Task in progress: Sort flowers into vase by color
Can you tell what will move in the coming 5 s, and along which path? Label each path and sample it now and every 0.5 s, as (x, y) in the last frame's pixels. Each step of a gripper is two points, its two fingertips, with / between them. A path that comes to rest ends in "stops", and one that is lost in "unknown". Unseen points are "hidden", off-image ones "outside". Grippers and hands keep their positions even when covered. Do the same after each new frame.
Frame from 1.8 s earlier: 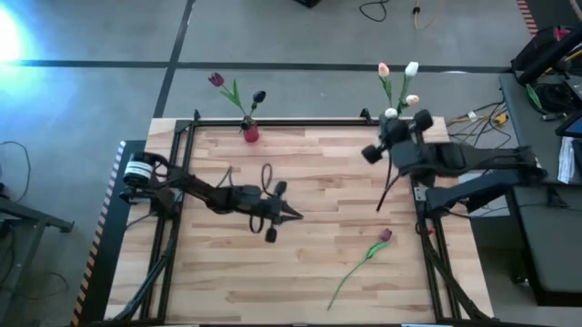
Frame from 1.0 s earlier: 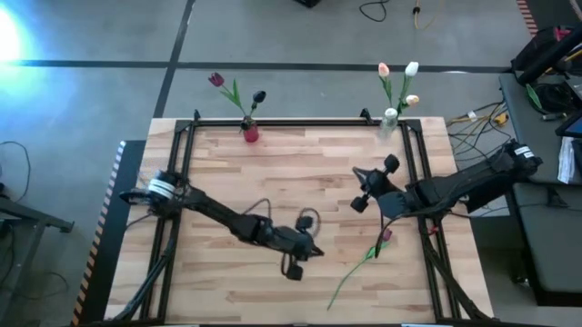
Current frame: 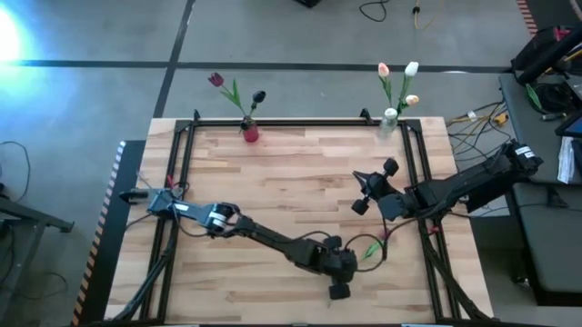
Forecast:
purple tulip: (366, 257) (363, 257) (363, 257) (360, 260) (356, 263) (353, 259) (353, 257) (352, 253) (330, 242) (308, 223) (299, 213)
robot's left gripper: (350, 266)/(351, 274) (350, 265)/(351, 274) (349, 263)/(351, 272) (345, 263)/(345, 268) (333, 258)/(333, 258) (327, 255)/(327, 255) (327, 253)/(327, 253) (333, 254)/(333, 254) (308, 244)/(308, 244) (289, 233)/(289, 233) (279, 225)/(279, 225)
robot's right gripper: (353, 173)/(354, 173) (353, 173)/(354, 173) (353, 173)/(354, 173) (353, 173)/(354, 173) (354, 173)/(354, 173) (354, 173)/(354, 173) (353, 173)/(354, 173) (353, 173)/(354, 173) (353, 173)/(353, 173) (352, 174)/(352, 174) (340, 195)/(340, 194)

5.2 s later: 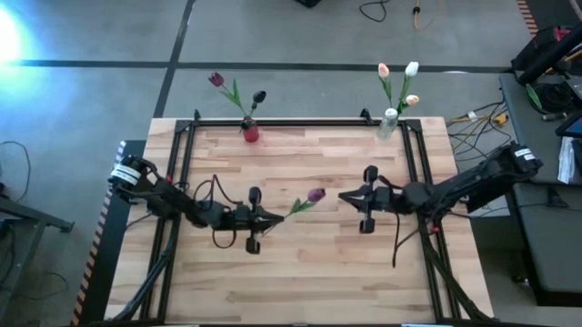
purple tulip: (297, 209) (301, 211) (302, 208) (300, 207) (299, 207) (298, 206) (296, 201) (293, 198) (290, 197) (290, 198) (284, 191)
robot's left gripper: (284, 220)/(284, 220) (292, 220)/(292, 220) (291, 214)/(291, 214) (291, 212)/(291, 212) (291, 212)/(291, 212) (292, 210)/(292, 210) (292, 204)/(293, 210) (288, 201)/(290, 212) (290, 199)/(292, 209) (292, 201)/(293, 203) (287, 193)/(287, 193)
robot's right gripper: (339, 195)/(339, 195) (317, 205)/(318, 195) (295, 215)/(295, 206) (293, 210)/(293, 209) (292, 212)/(293, 207) (292, 209)/(292, 209) (294, 204)/(294, 204) (291, 203)/(291, 202) (290, 204)/(290, 204) (290, 205)/(290, 205) (290, 208)/(291, 200)

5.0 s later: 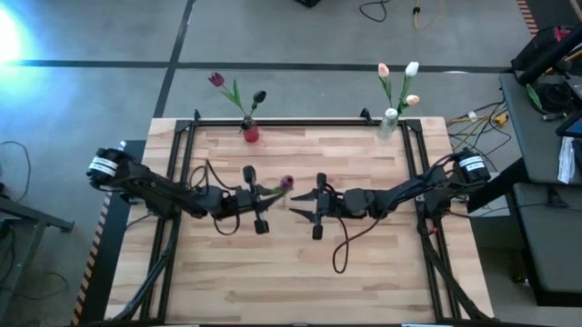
purple tulip: (284, 191) (238, 164) (195, 139) (205, 122) (214, 105) (223, 98) (230, 93) (238, 88) (239, 88) (240, 87) (240, 93)
robot's left gripper: (287, 193)/(287, 193) (248, 164)/(248, 164) (210, 131)/(210, 131) (211, 105)/(211, 105) (220, 103)/(220, 103) (235, 90)/(235, 90) (238, 87)/(238, 87) (240, 87)/(240, 87) (240, 84)/(240, 84) (240, 88)/(240, 88) (239, 95)/(239, 95)

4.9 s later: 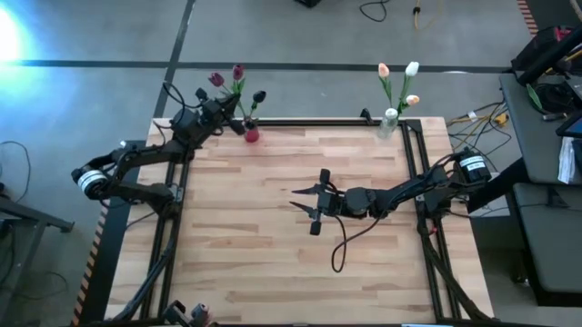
purple tulip: (240, 92) (242, 97) (243, 100) (248, 102) stops
robot's left gripper: (240, 93)/(240, 93) (240, 100)/(240, 100) (242, 100)/(244, 102) (239, 101)/(244, 106) (237, 116)/(242, 122) (253, 153)/(253, 154) (252, 168)/(252, 168) (242, 172)/(242, 172) (235, 172)/(235, 172) (229, 172)/(229, 172) (228, 169)/(228, 169)
robot's right gripper: (290, 200)/(292, 192) (290, 200)/(292, 192) (290, 200)/(292, 192) (290, 201)/(292, 192) (290, 200)/(292, 192) (295, 197)/(295, 197) (326, 194)/(326, 194) (349, 196)/(349, 196) (354, 184)/(354, 184) (355, 173)/(355, 173) (361, 171)/(361, 171)

